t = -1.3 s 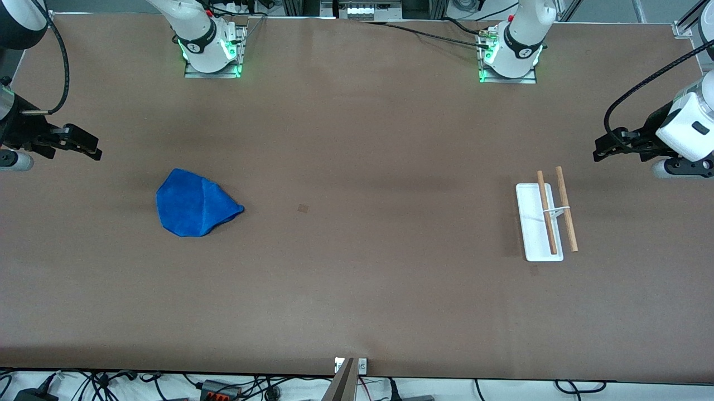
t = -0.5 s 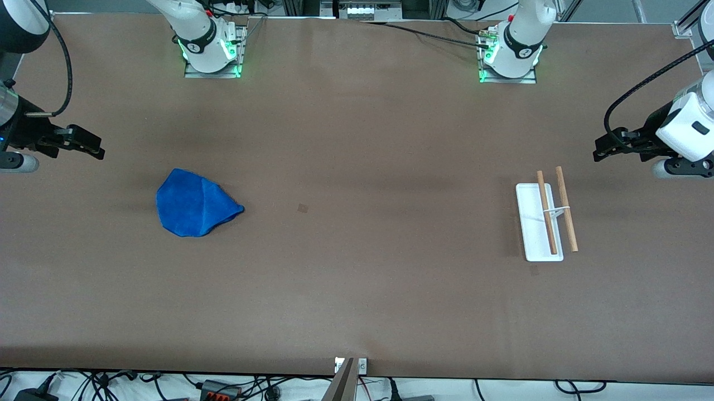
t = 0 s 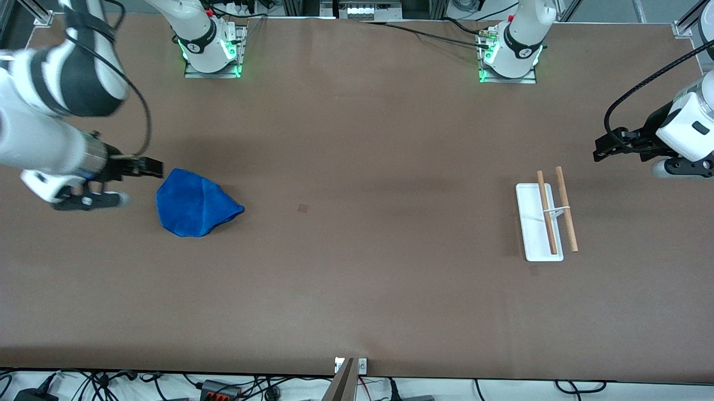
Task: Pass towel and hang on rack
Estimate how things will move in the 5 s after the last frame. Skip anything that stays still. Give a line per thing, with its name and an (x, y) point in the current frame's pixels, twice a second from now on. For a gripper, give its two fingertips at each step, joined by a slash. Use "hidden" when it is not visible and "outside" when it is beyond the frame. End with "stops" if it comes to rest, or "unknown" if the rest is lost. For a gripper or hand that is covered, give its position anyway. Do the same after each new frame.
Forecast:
blue towel: (196, 204) (196, 204) (196, 204) (196, 204) (196, 204) (196, 204) (201, 209) (269, 198) (337, 186) (397, 172) (393, 172)
robot's left gripper: (596, 157)/(639, 158) (596, 157)/(639, 158) (596, 157)/(639, 158) (597, 157)/(640, 158) (597, 157)/(640, 158) (597, 157)/(640, 158) (598, 157)/(640, 158) (598, 157)/(640, 158) (587, 155)/(628, 156) (554, 156)/(587, 168) (508, 167)/(524, 196)
robot's right gripper: (123, 177)/(160, 174) (191, 208)/(223, 200) (214, 222)/(237, 201) (220, 226)/(236, 201) (223, 227)/(237, 203) (230, 219)/(232, 213) (227, 222)/(228, 221) (262, 199)/(263, 198) (355, 167)/(356, 166) (400, 154)/(402, 153) (399, 156)/(401, 155)

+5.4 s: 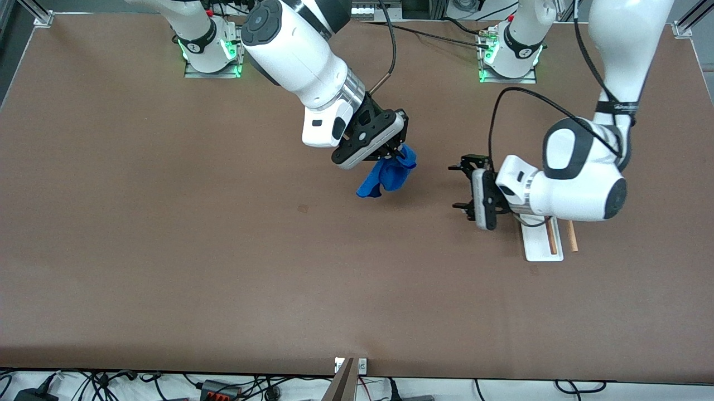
blue towel: (389, 172) (388, 174) (387, 177) (387, 179) (387, 181) (391, 183) (435, 194) (478, 204) (504, 210) (521, 213) (534, 215)
robot's left gripper: (452, 169)/(456, 203) (431, 160)/(429, 194) (408, 154)/(406, 188) (400, 155)/(398, 186) (395, 175)/(394, 181) (397, 180)/(397, 181) (419, 185)/(419, 186) (482, 187)/(482, 188) (517, 186)/(518, 187) (541, 193)/(542, 193) (563, 196)/(563, 197)
robot's right gripper: (399, 156)/(401, 155) (399, 156)/(400, 155) (399, 158)/(400, 157) (399, 158)/(400, 157) (398, 159)/(399, 158) (394, 162)/(400, 158) (379, 169)/(410, 148) (343, 168)/(380, 148) (244, 199)/(283, 191) (177, 212)/(217, 214) (76, 204)/(117, 208)

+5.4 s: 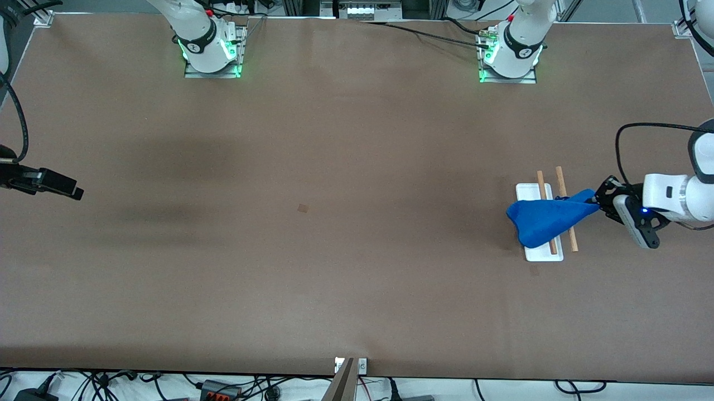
robot's left gripper: (586, 204)/(586, 204) (589, 210)/(590, 210) (594, 210)/(595, 211) (593, 213)/(593, 214) (591, 209)/(596, 223) (595, 205)/(607, 232) (609, 197)/(624, 222) (633, 183)/(655, 206) (616, 179)/(641, 202) (616, 173)/(645, 196) (595, 170)/(632, 186)
robot's right gripper: (40, 190)/(81, 194) (49, 173)/(91, 175) (48, 158)/(91, 160) (48, 156)/(91, 158) (52, 156)/(95, 157) (52, 156)/(95, 157) (55, 155)/(97, 156) (56, 151)/(98, 152) (57, 155)/(99, 156) (58, 151)/(101, 152) (54, 149)/(97, 150)

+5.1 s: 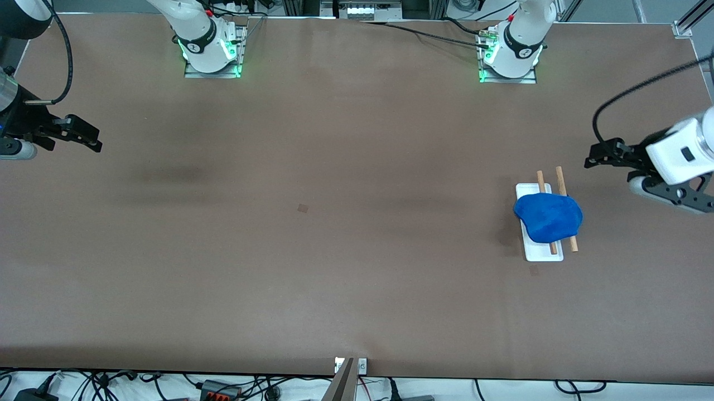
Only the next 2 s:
robot's left gripper: (587, 164)/(626, 177) (591, 162)/(630, 169) (587, 163)/(627, 167) (584, 162)/(626, 161) (597, 151)/(640, 146)

